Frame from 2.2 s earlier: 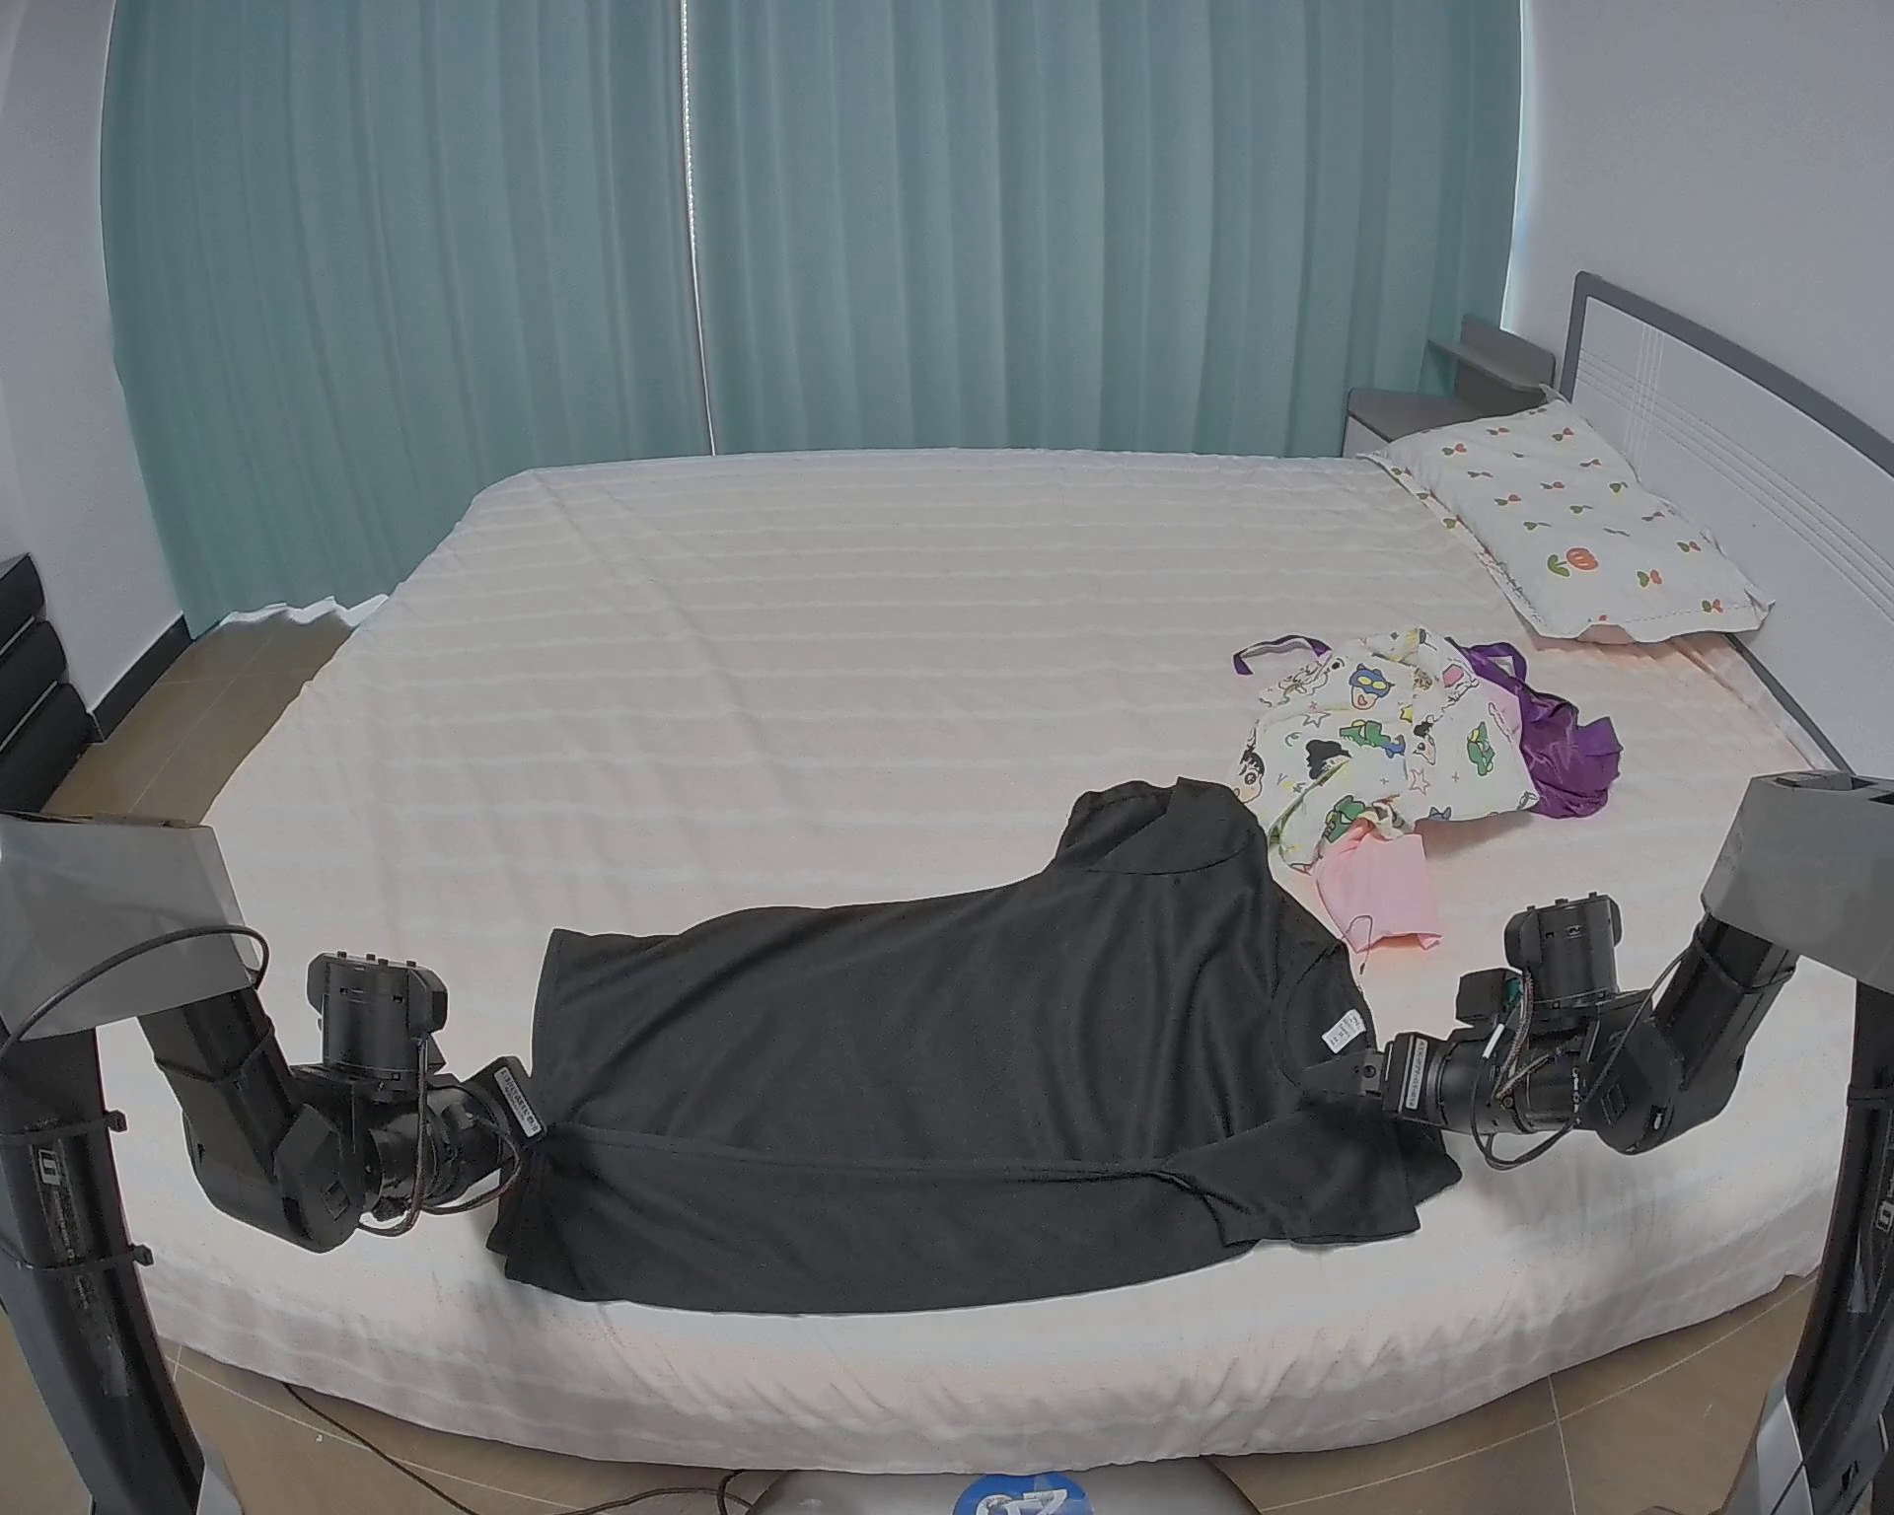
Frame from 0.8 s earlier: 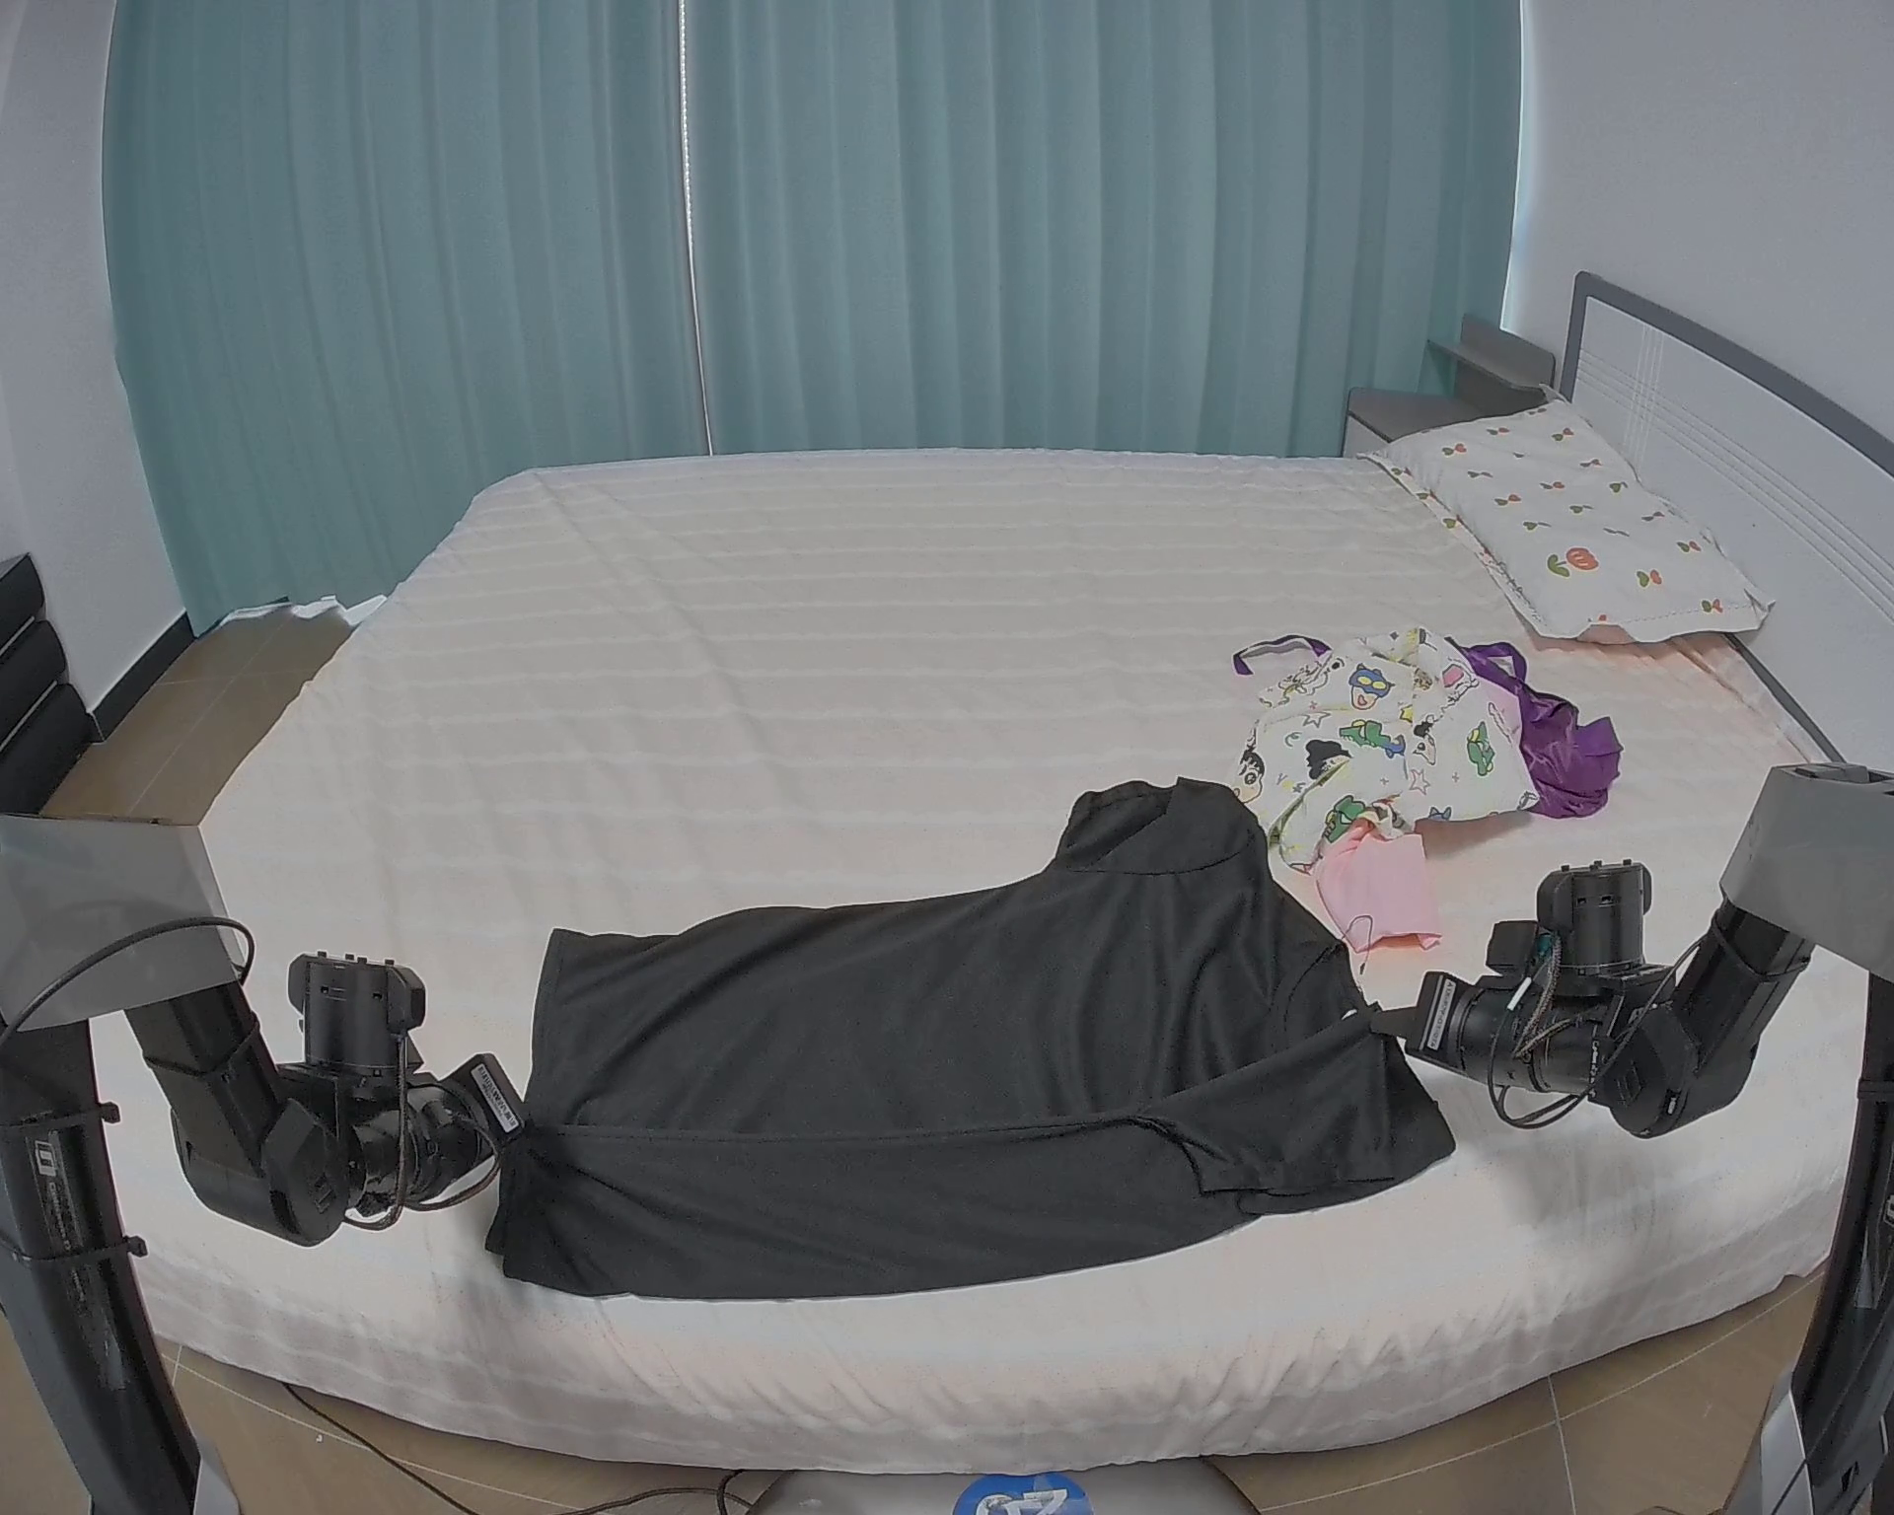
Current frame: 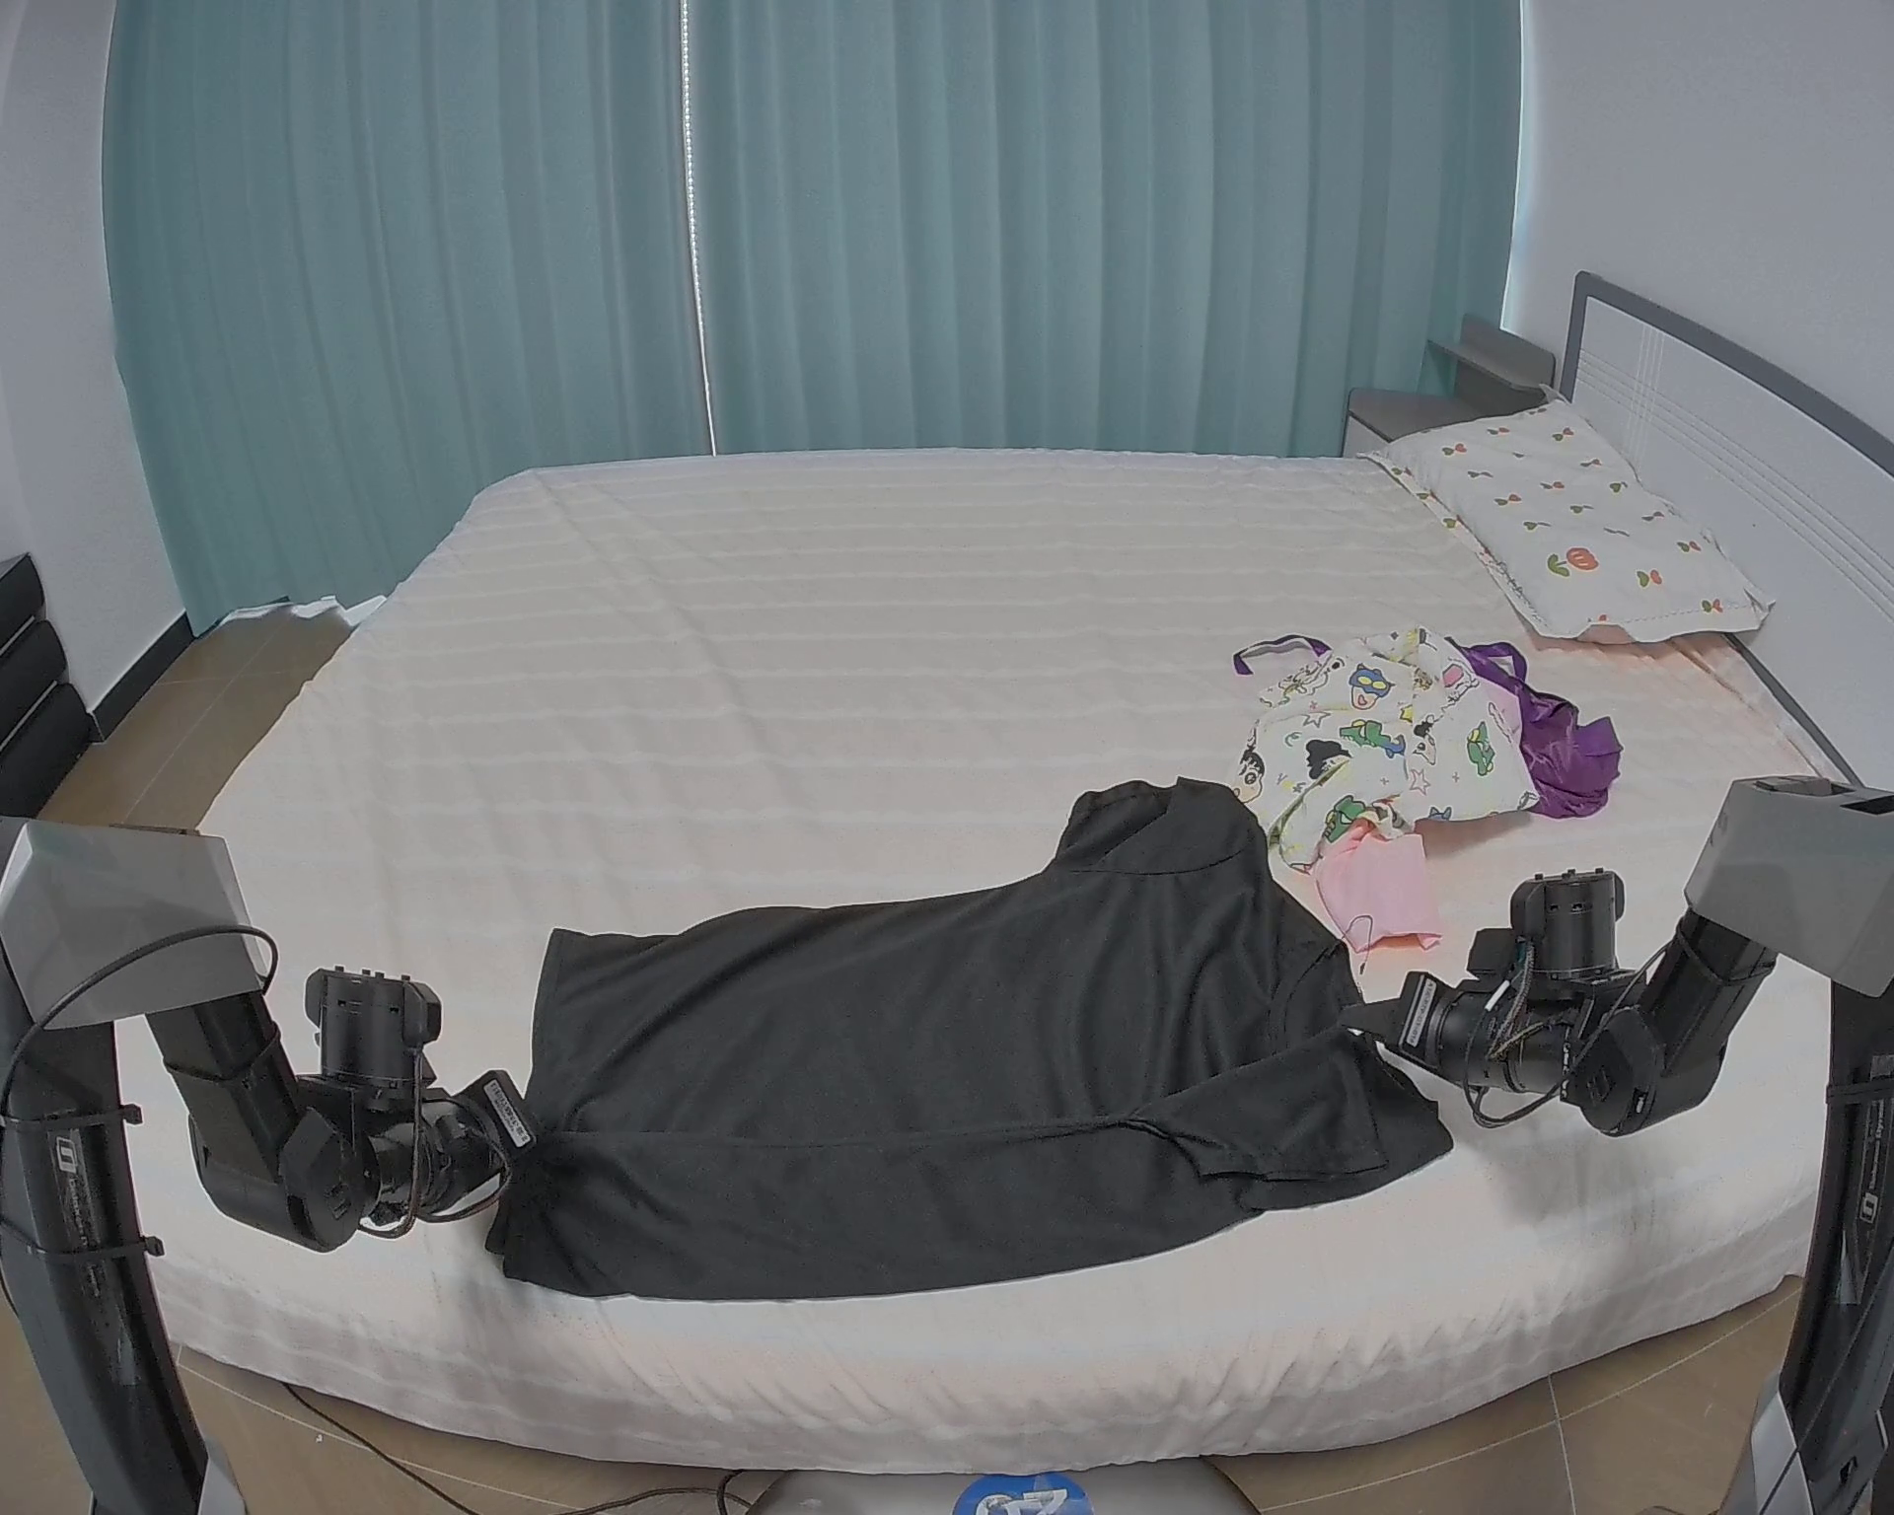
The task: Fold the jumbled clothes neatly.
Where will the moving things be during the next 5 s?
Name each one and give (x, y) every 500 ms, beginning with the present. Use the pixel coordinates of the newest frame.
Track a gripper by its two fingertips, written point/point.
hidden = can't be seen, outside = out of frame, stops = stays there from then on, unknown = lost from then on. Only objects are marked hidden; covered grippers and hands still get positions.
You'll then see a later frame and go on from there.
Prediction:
black T-shirt: (991, 1071) (991, 1071) (991, 1118) (987, 1137) (985, 1135) (985, 1131) (985, 1129) (981, 1123) stops
robot's left gripper: (508, 1143)/(544, 1119) (465, 1118)/(548, 1039) (454, 1087)/(526, 994) (457, 1079)/(531, 986) (466, 1003)/(549, 927) (508, 992)/(596, 925) (545, 984)/(563, 971) (528, 951)/(533, 947) (509, 921)/(514, 917) stops
robot's right gripper: (1340, 1006)/(1386, 1031) (1357, 958)/(1414, 1047) (1375, 954)/(1427, 1051) (1368, 957)/(1421, 1053) (1362, 966)/(1417, 1060) (1355, 972)/(1411, 1065) (1342, 949)/(1399, 1039) (1265, 837)/(1347, 902) (1196, 814)/(1289, 853) (1182, 826)/(1274, 863) (1237, 841)/(1243, 844)

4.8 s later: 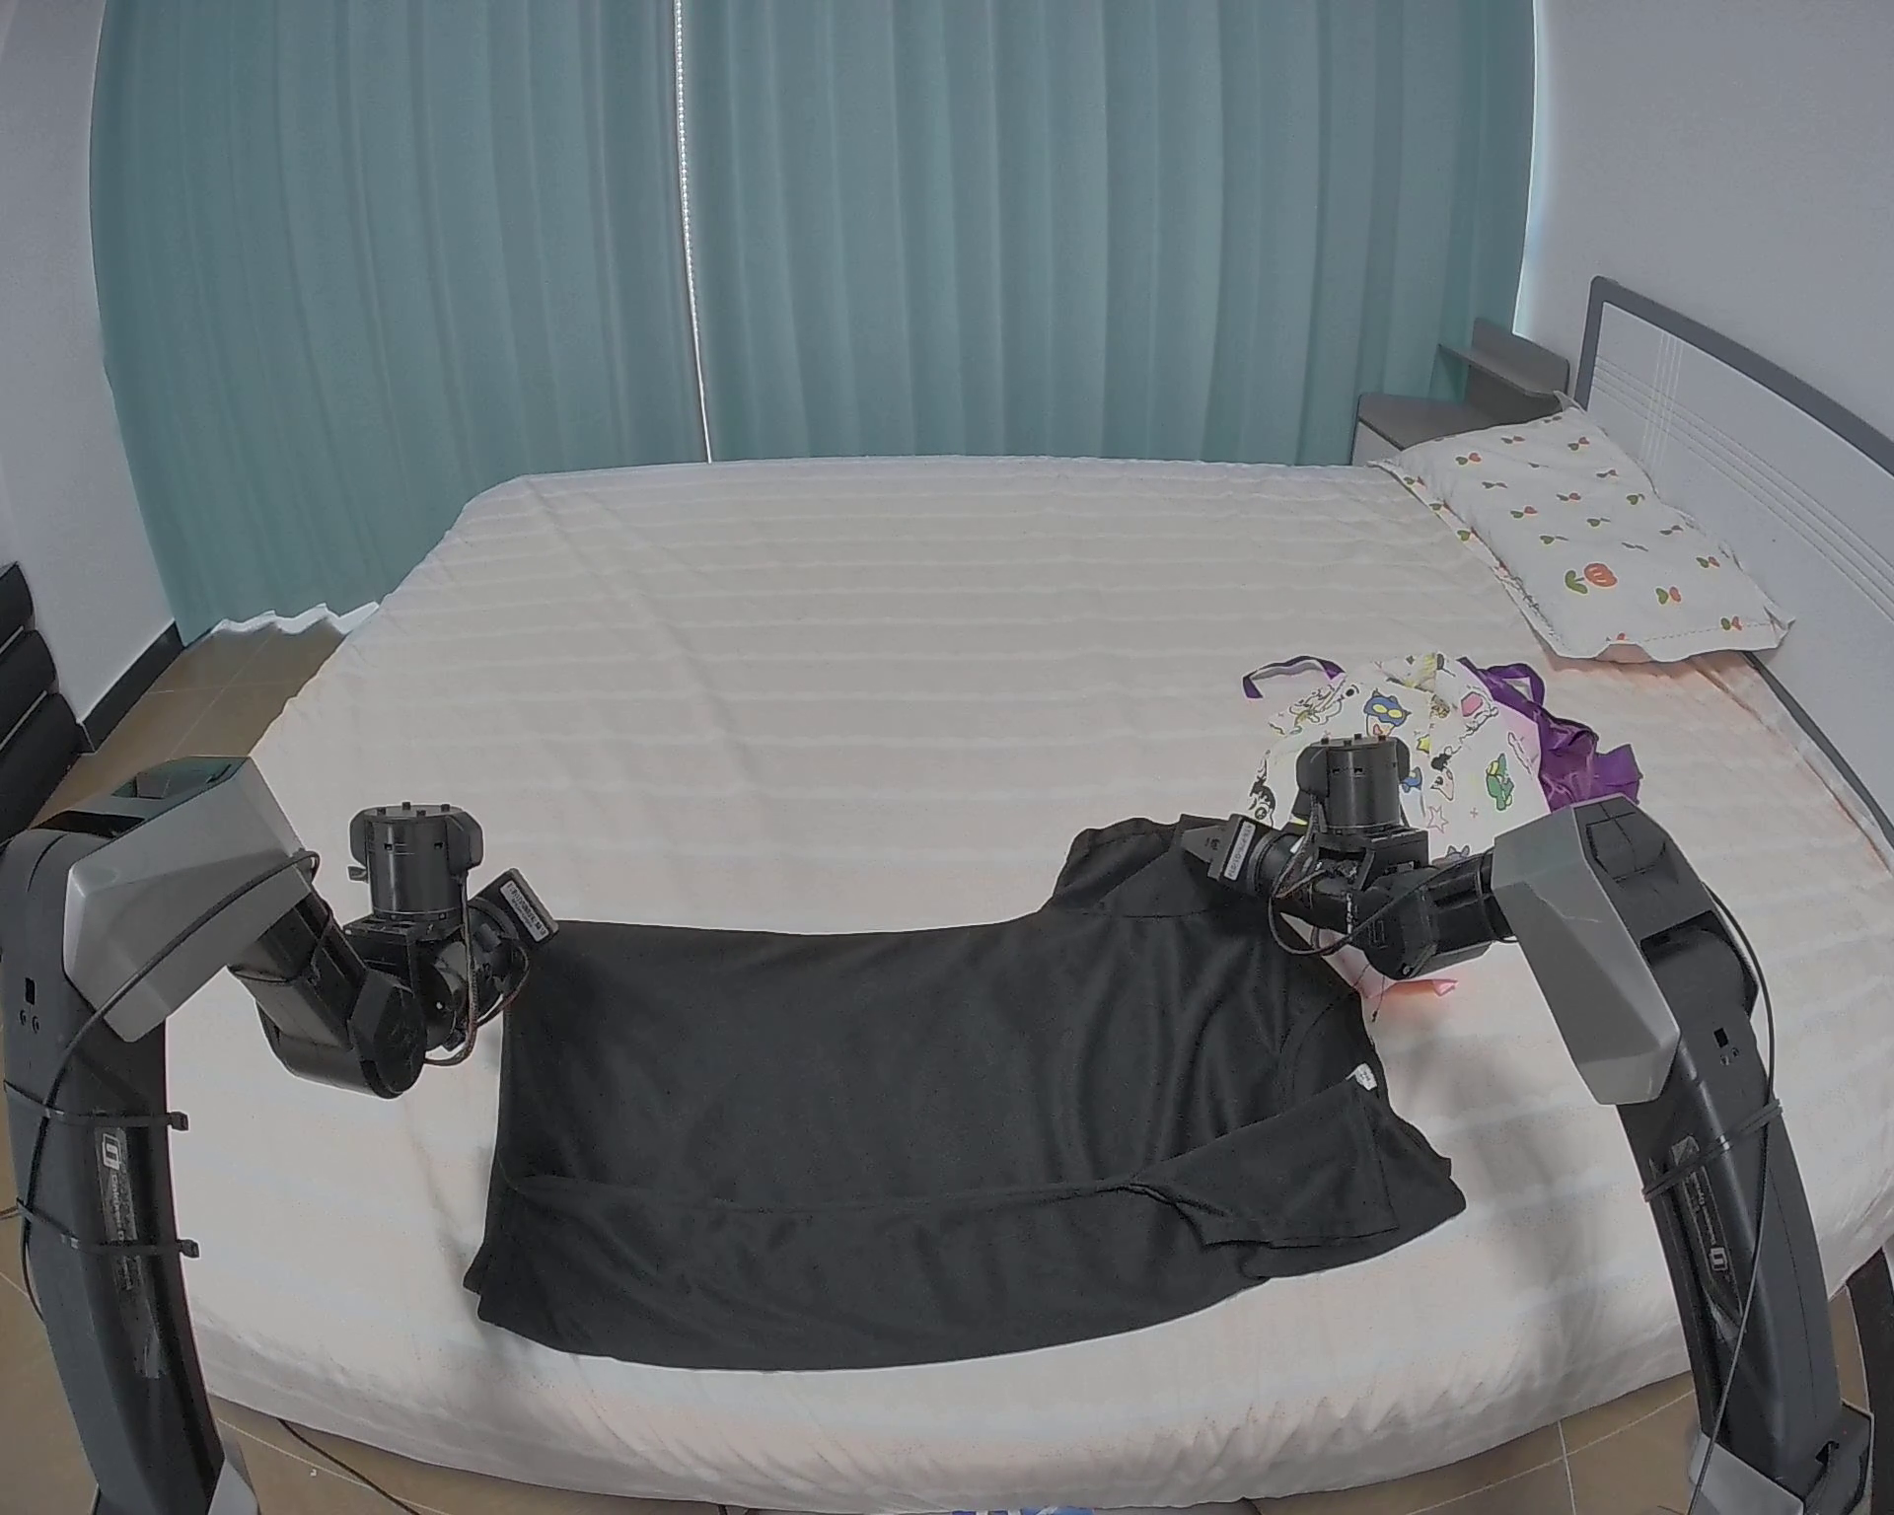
black T-shirt: (977, 1115) (971, 1104) (961, 1091) (953, 1079) (953, 1078) (954, 1089) (959, 1122) (962, 1144) stops
robot's left gripper: (508, 918)/(513, 914) (489, 896)/(494, 892) (473, 883)/(478, 879) (475, 881)/(480, 877) (476, 887)/(482, 883) (462, 900)/(467, 897) (456, 972)/(462, 968) (470, 1064)/(475, 1061) (479, 1100)/(490, 1093) (436, 1115)/(528, 1062) (388, 1071)/(465, 994)
robot's right gripper: (1202, 834)/(1258, 858) (1256, 806)/(1260, 808) (1289, 800)/(1294, 803) (1315, 791)/(1319, 794) (1323, 802)/(1328, 805) (1353, 826)/(1357, 829) (1362, 916)/(1366, 918) (1356, 1014)/(1361, 1015) (1339, 1048)/(1351, 1052) (1314, 999)/(1400, 1042) (1323, 969)/(1394, 1053)

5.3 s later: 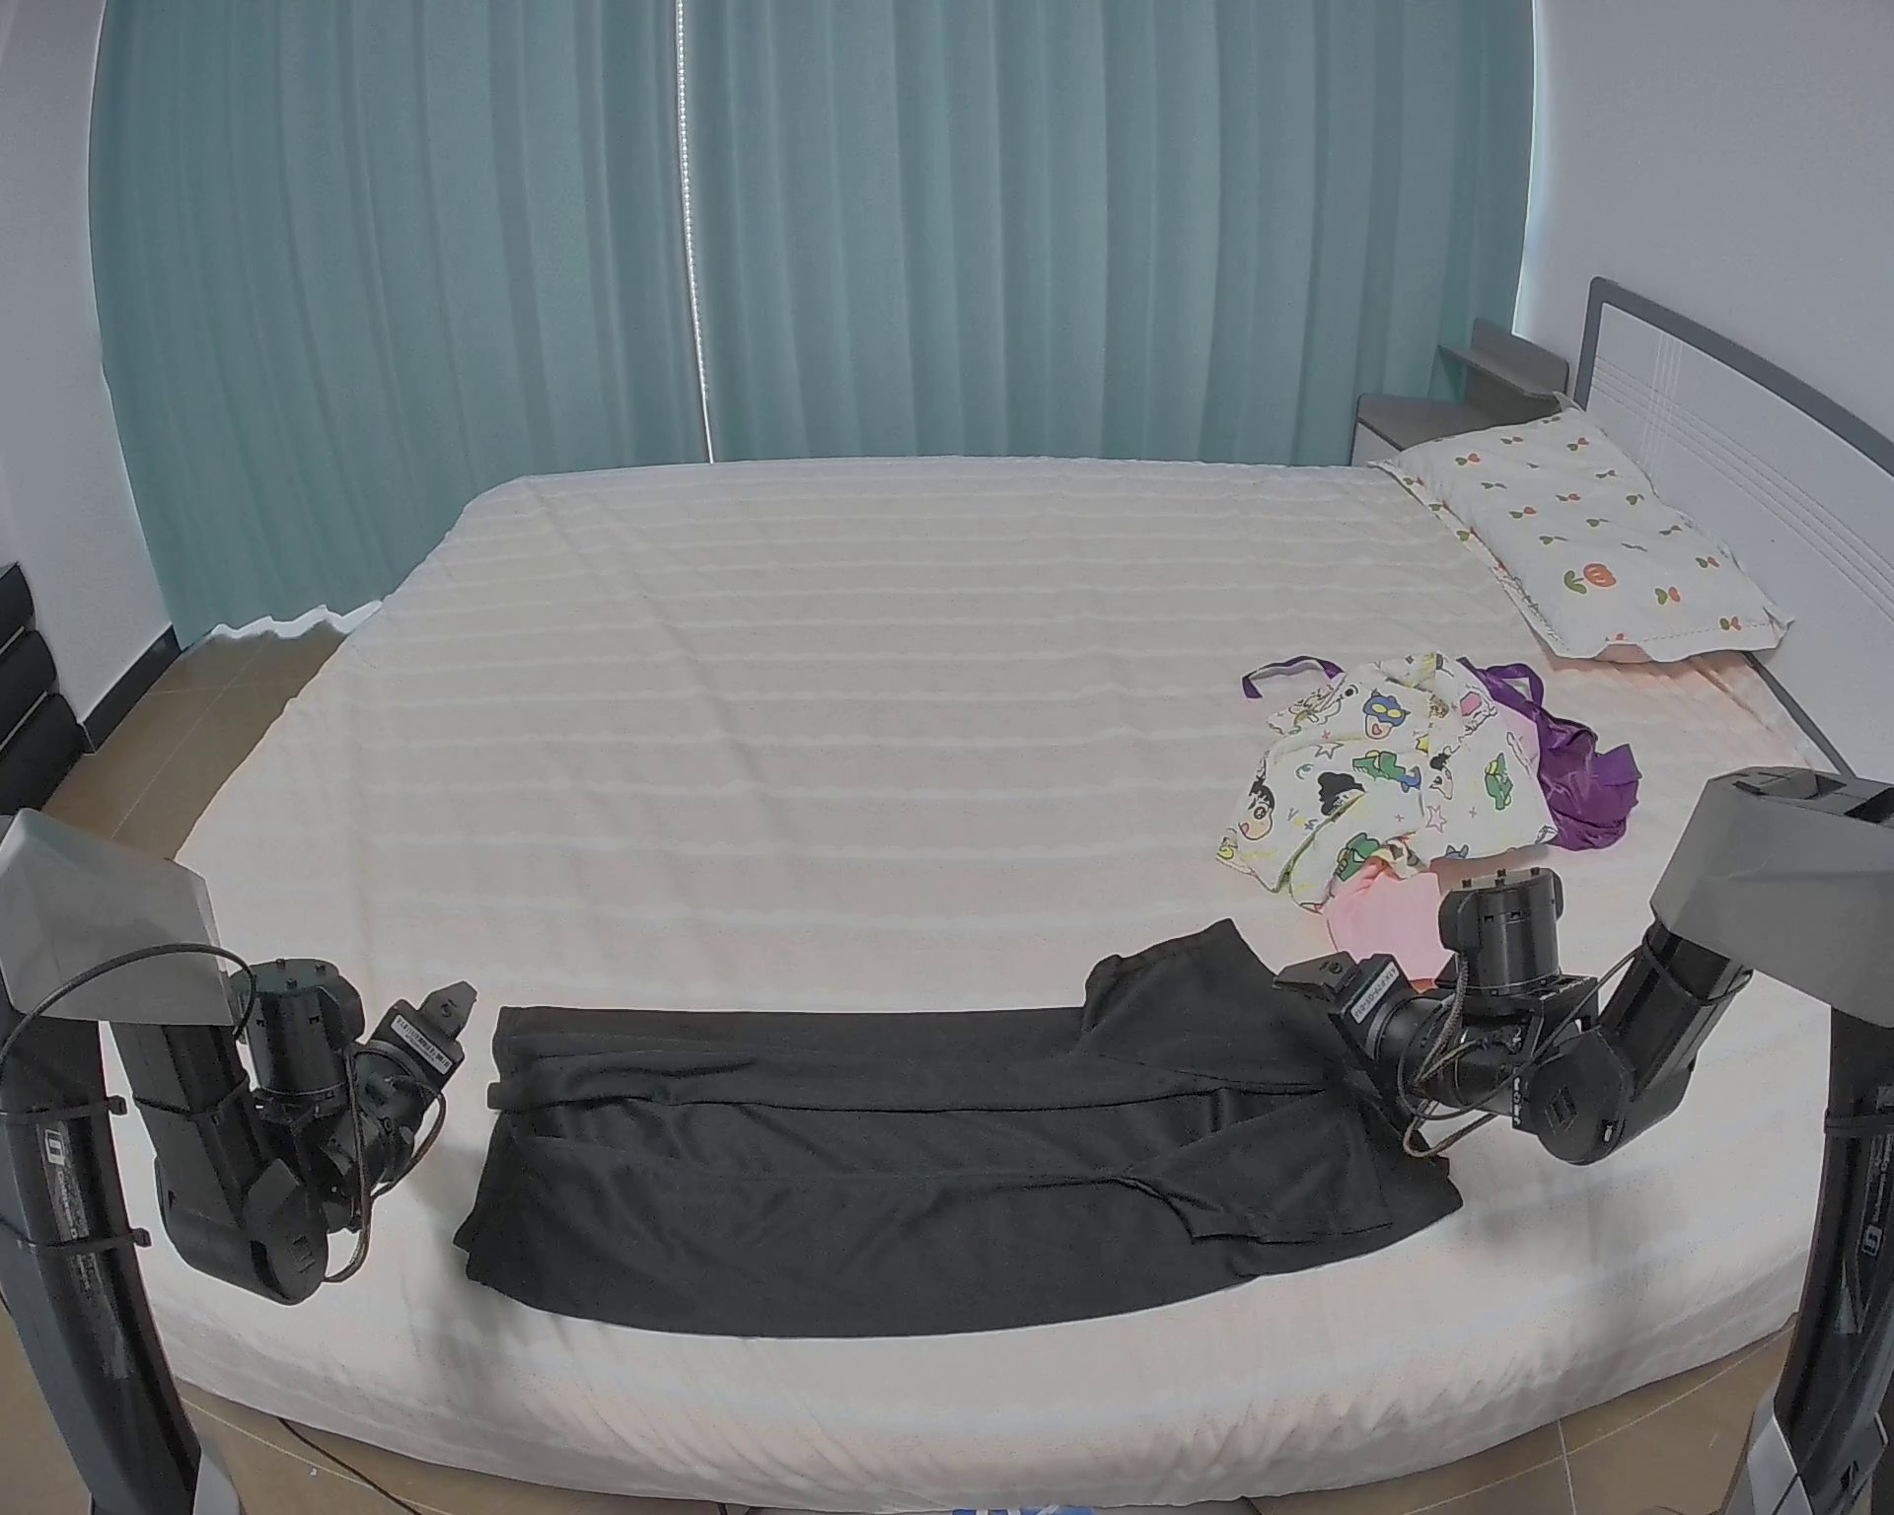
black T-shirt: (962, 1151) (965, 1095) stops
robot's left gripper: (405, 1086)/(469, 994) (419, 1115)/(484, 1023) (421, 1120)/(486, 1029) (425, 1120)/(489, 1029) (425, 1123)/(490, 1032) (434, 1077)/(500, 986) (522, 1027)/(606, 940) (602, 1035)/(680, 939) (617, 1039)/(686, 938) (612, 1038)/(661, 965) (599, 996)/(603, 990)
robot's right gripper: (1281, 973)/(1345, 1070) (1253, 960)/(1313, 1062) (1226, 915)/(1284, 1015) (1211, 927)/(1273, 1023) (1229, 951)/(1260, 999) (1261, 971)/(1265, 976) stops

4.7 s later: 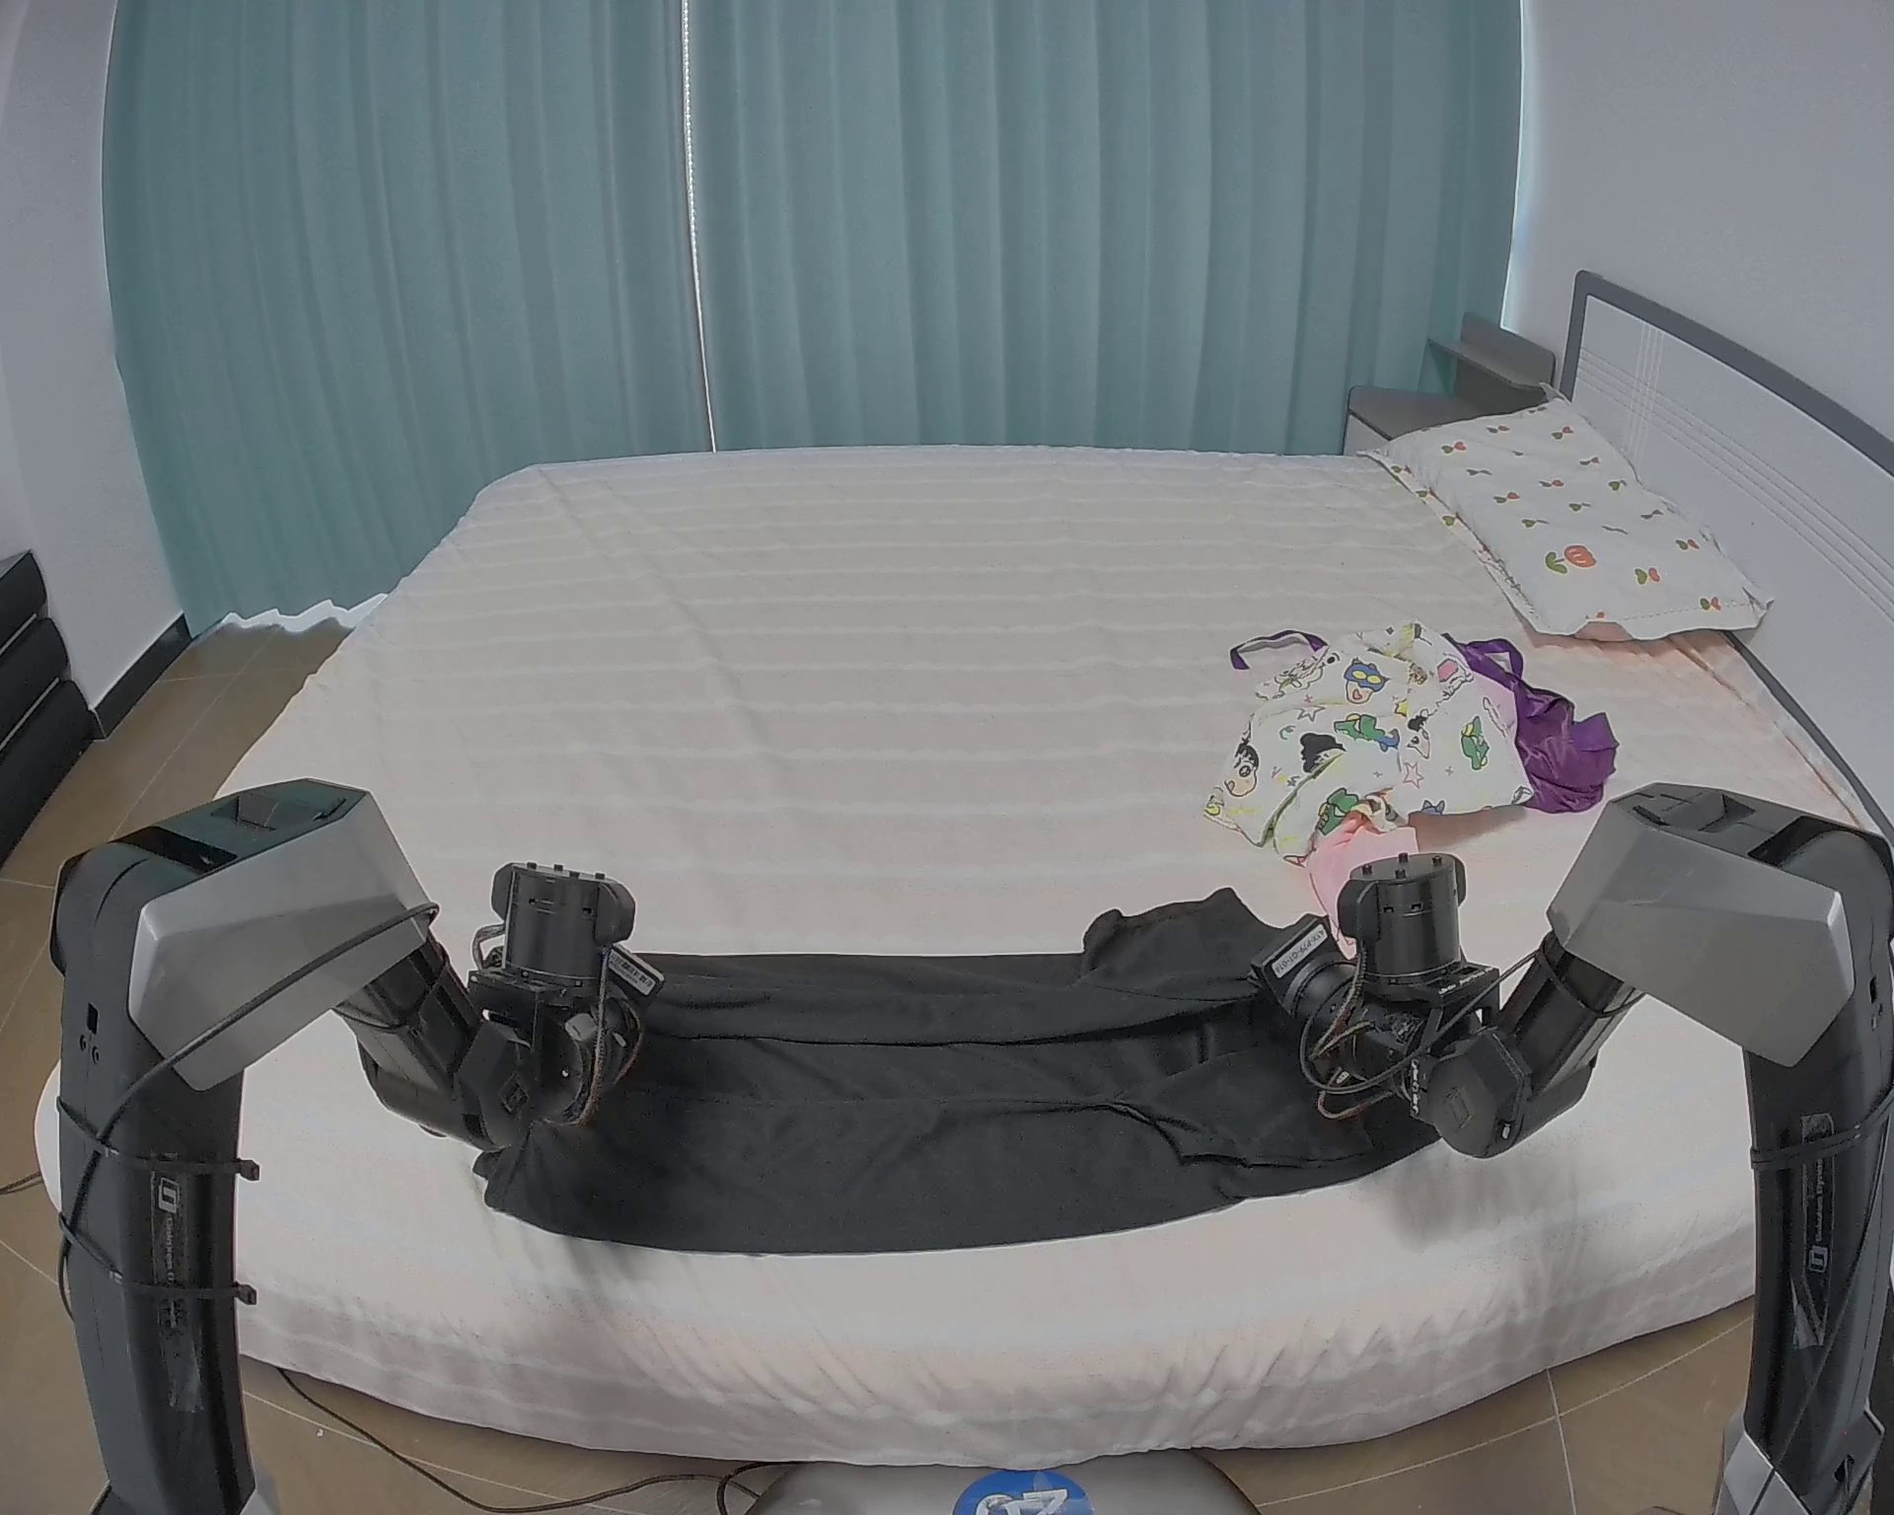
robot's left gripper: (613, 1007)/(619, 998) (589, 976)/(594, 971) (573, 938)/(578, 933) (567, 1024)/(571, 1019) (565, 1054)/(577, 1043) (514, 1067)/(603, 985) (485, 1040)/(554, 936) (491, 1055)/(554, 947) stops
robot's right gripper: (1261, 967)/(1265, 973) (1264, 958)/(1267, 964) (1274, 904)/(1277, 910) (1285, 997)/(1289, 1002) (1283, 1024)/(1288, 1029) (1287, 952)/(1360, 1039) (1286, 909)/(1361, 988) (1218, 928)/(1307, 977) (1246, 969)/(1299, 998) (1301, 1006)/(1306, 1009) (1286, 992)/(1353, 1041)

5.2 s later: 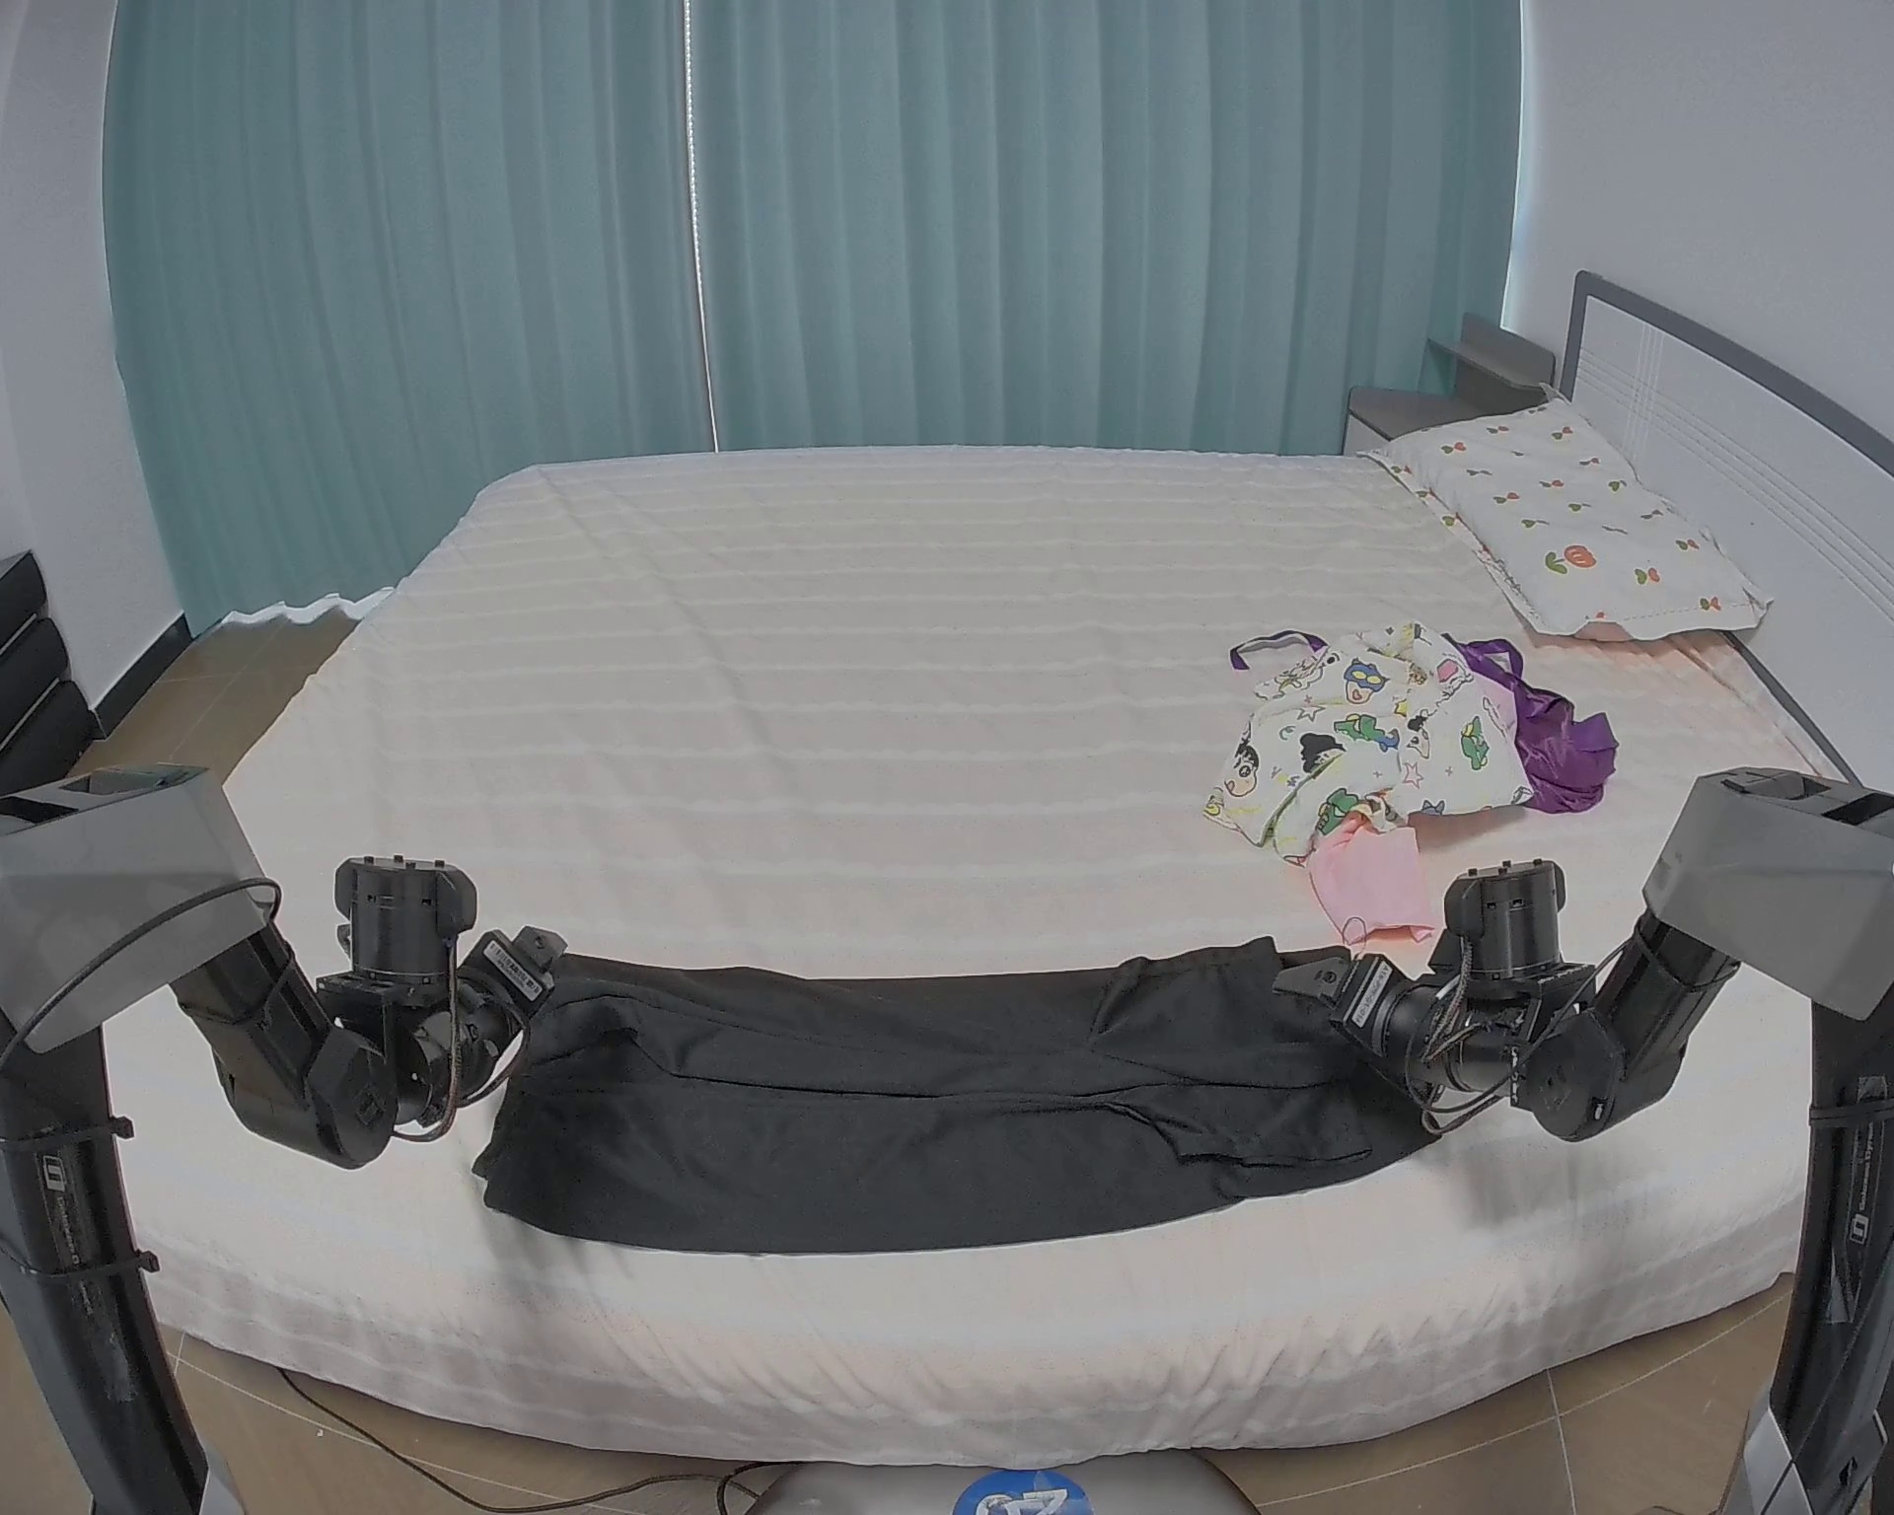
robot's left gripper: (481, 1037)/(559, 943) (516, 1014)/(601, 937) (540, 1004)/(547, 999) (529, 1030)/(536, 1026) (529, 1029)/(536, 1025) (529, 1027)/(536, 1023) (539, 1037)/(546, 1033) (491, 1064)/(588, 1004) (459, 1096)/(558, 1028) (476, 1181)/(569, 1103) (483, 1207)/(574, 1136)
robot's right gripper: (1285, 977)/(1364, 1046) (1294, 983)/(1367, 1064) (1292, 987)/(1365, 1069) (1298, 983)/(1369, 1064) (1294, 966)/(1365, 1047) (1333, 998)/(1337, 1003) (1361, 982)/(1364, 987) (1337, 963)/(1386, 1028) (1367, 952)/(1424, 1044) (1365, 963)/(1423, 1056) (1360, 965)/(1419, 1058)

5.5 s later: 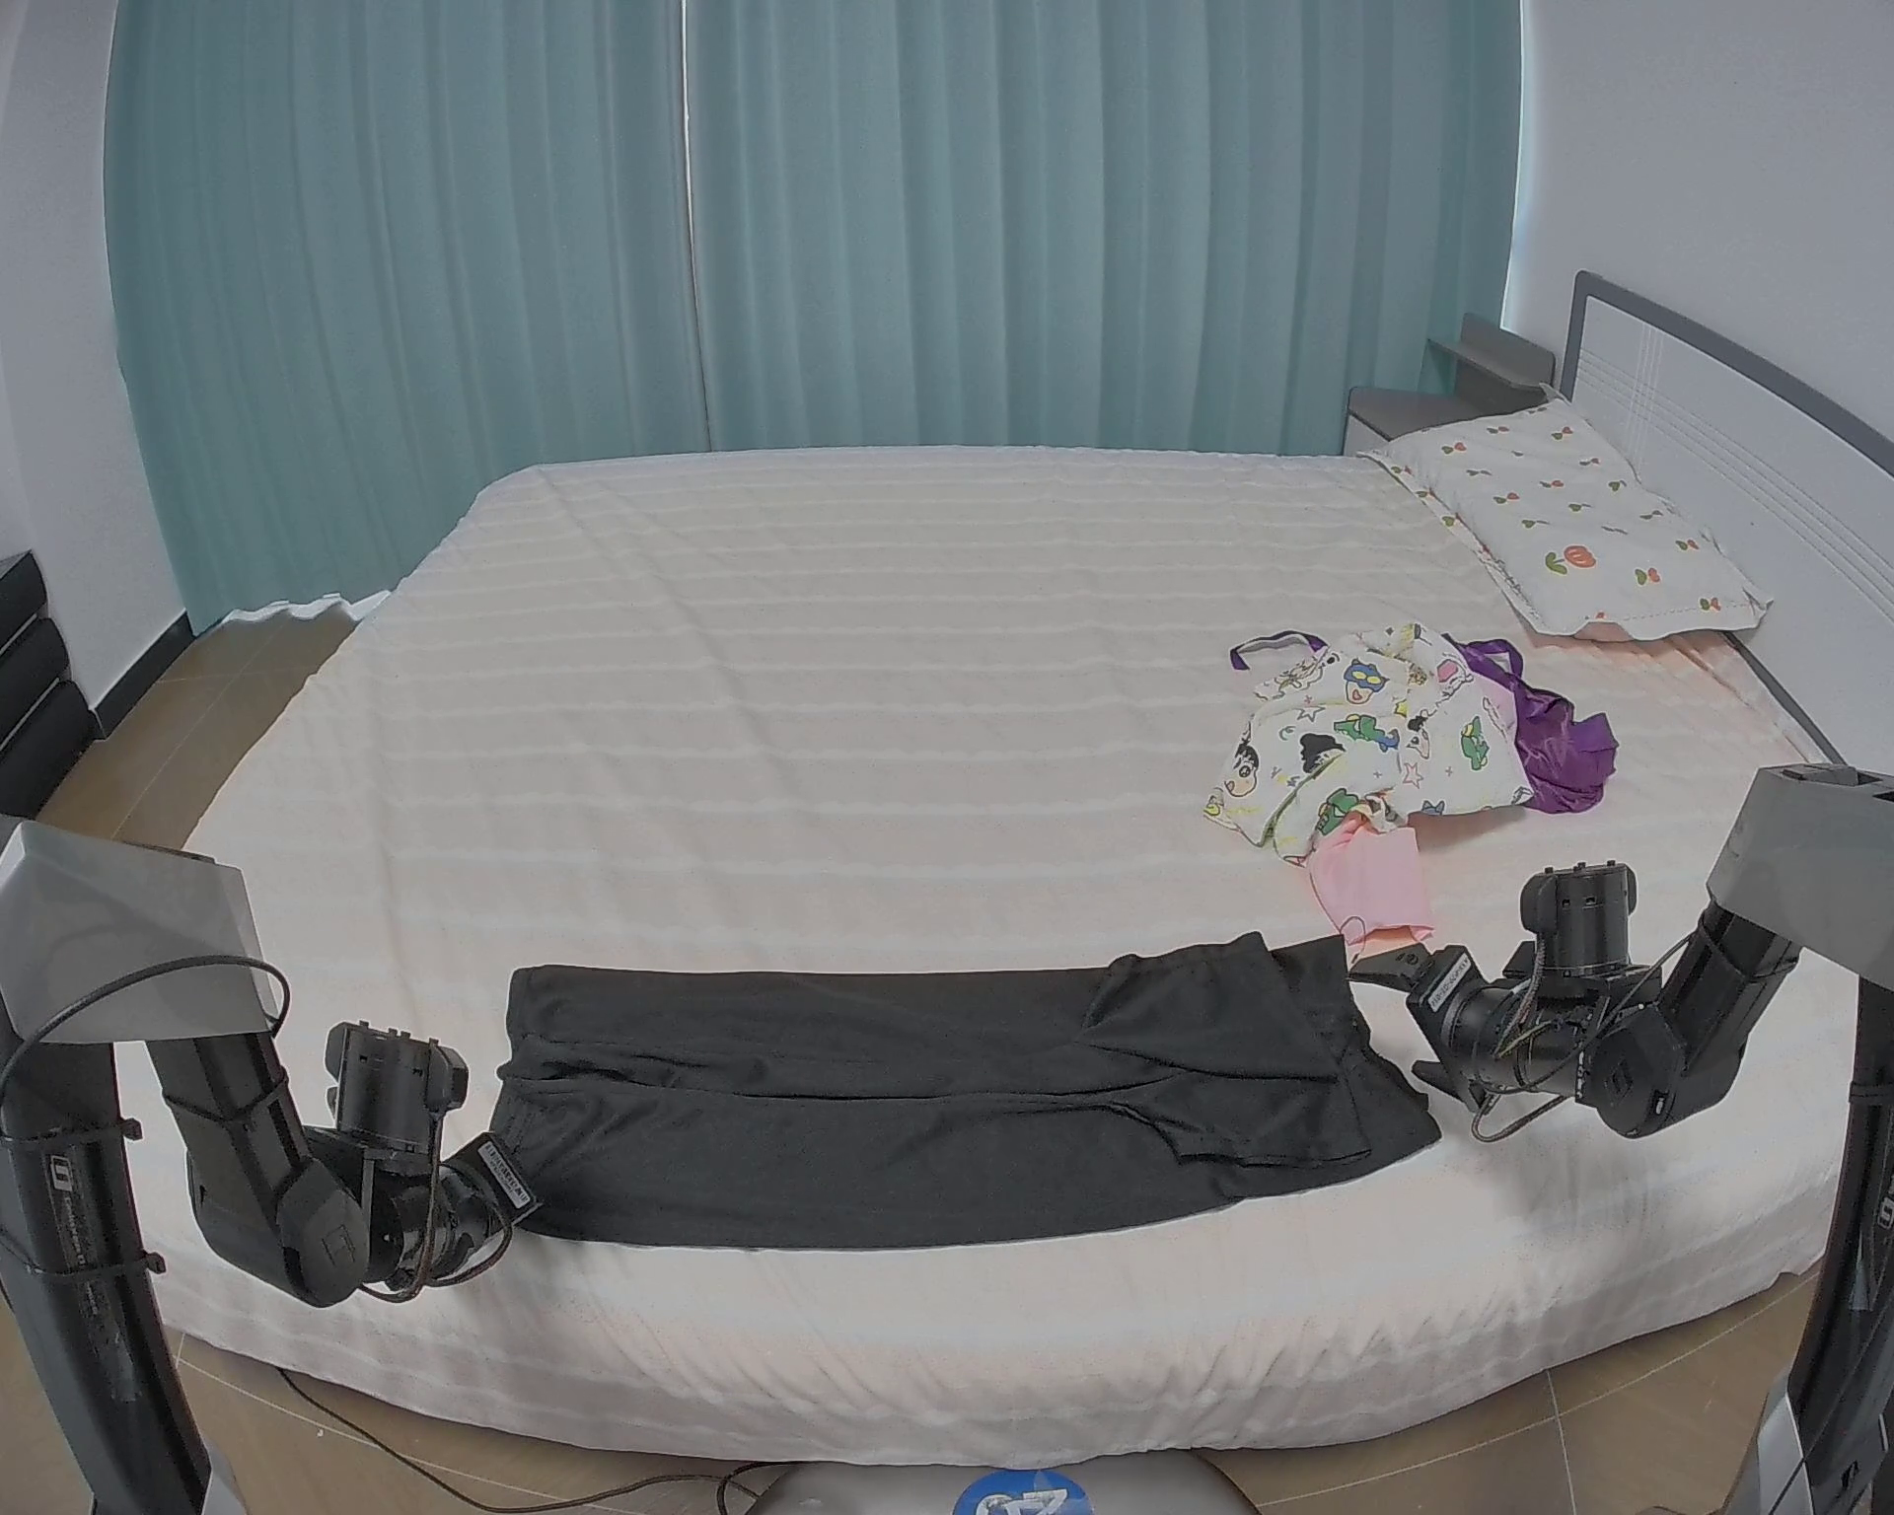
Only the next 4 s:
black T-shirt: (956, 1101) (956, 1101) (955, 1116) (954, 1155) (953, 1178) (953, 1175) (953, 1163) (955, 1140) (956, 1121)
robot's left gripper: (498, 1205)/(504, 1201) (478, 1205)/(517, 1176) (435, 1141)/(525, 1058) (436, 1130)/(526, 1045) (440, 1098)/(541, 1038) (471, 1114)/(574, 1068) (470, 1103)/(573, 1057) (469, 1116)/(578, 1085) (473, 1073)/(580, 1039)

